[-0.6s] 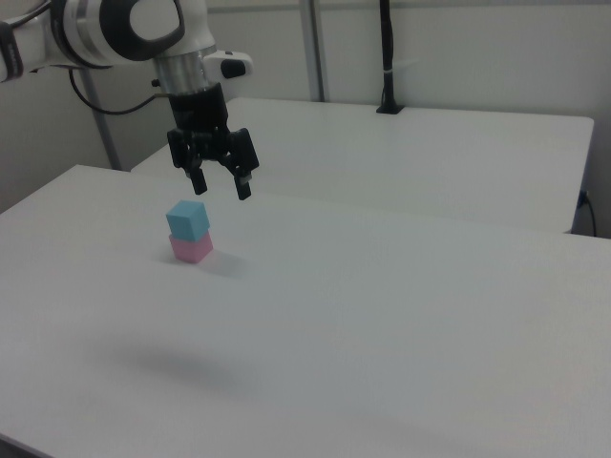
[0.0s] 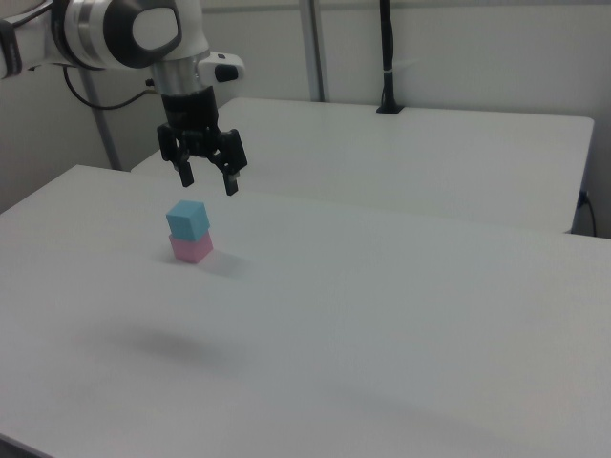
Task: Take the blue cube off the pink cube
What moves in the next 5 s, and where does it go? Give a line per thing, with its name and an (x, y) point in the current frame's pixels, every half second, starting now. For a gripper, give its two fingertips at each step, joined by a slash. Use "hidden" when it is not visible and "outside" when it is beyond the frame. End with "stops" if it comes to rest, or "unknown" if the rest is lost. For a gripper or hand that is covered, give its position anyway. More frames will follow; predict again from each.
blue cube: (188, 220) (188, 220) (188, 220) (189, 217) (198, 219) (241, 240) (284, 261) stops
gripper: (233, 193)/(193, 186) (212, 190)/(175, 187) (199, 206)/(165, 203) (200, 216)/(171, 214) (204, 204)/(184, 202) (277, 226)/(253, 225) (295, 260)/(273, 259) (303, 256)/(271, 254) (266, 197)/(229, 193) (222, 181)/(180, 176) (223, 184)/(180, 180)

